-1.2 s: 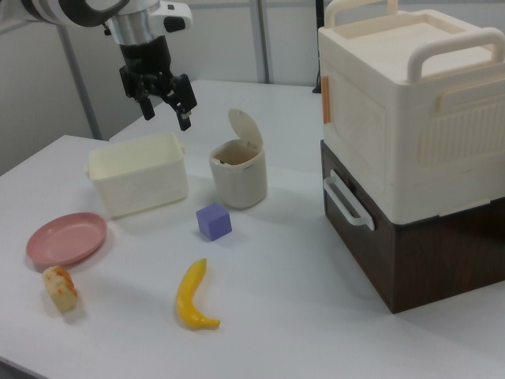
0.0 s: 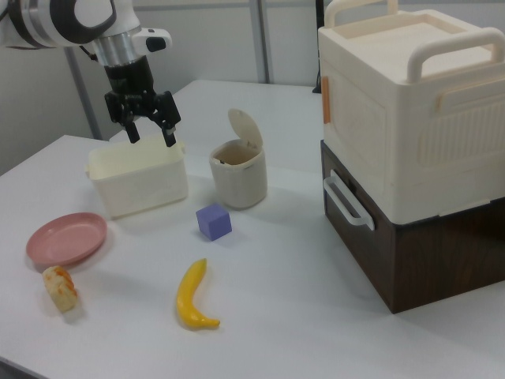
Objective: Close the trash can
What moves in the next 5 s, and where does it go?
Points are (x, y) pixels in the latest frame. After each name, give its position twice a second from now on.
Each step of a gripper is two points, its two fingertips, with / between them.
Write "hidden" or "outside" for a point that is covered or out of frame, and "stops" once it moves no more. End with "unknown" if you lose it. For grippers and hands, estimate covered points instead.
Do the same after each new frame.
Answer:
black robot gripper: (135, 141)/(171, 145) (183, 139)/(195, 141) (196, 125)/(212, 125) (209, 111)/(230, 109) (221, 101)/(246, 98) (231, 115)/(253, 113) (229, 130)/(249, 133) (225, 146)/(243, 155) (226, 150)/(239, 159) (228, 146)/(238, 152) (227, 138)/(240, 141)

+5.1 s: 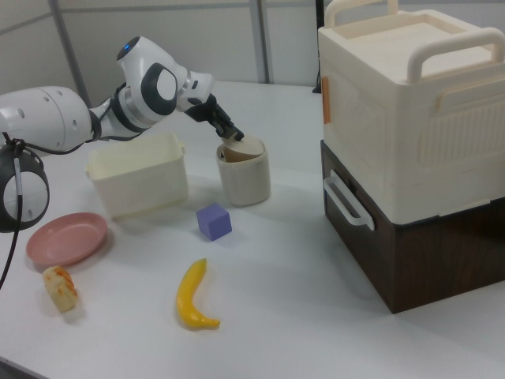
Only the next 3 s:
black robot gripper: (226, 136)/(241, 138) (222, 141)/(235, 145) (219, 138)/(231, 143) (219, 121)/(229, 126) (211, 107)/(222, 112) (161, 113)/(187, 120) (137, 122)/(170, 132)

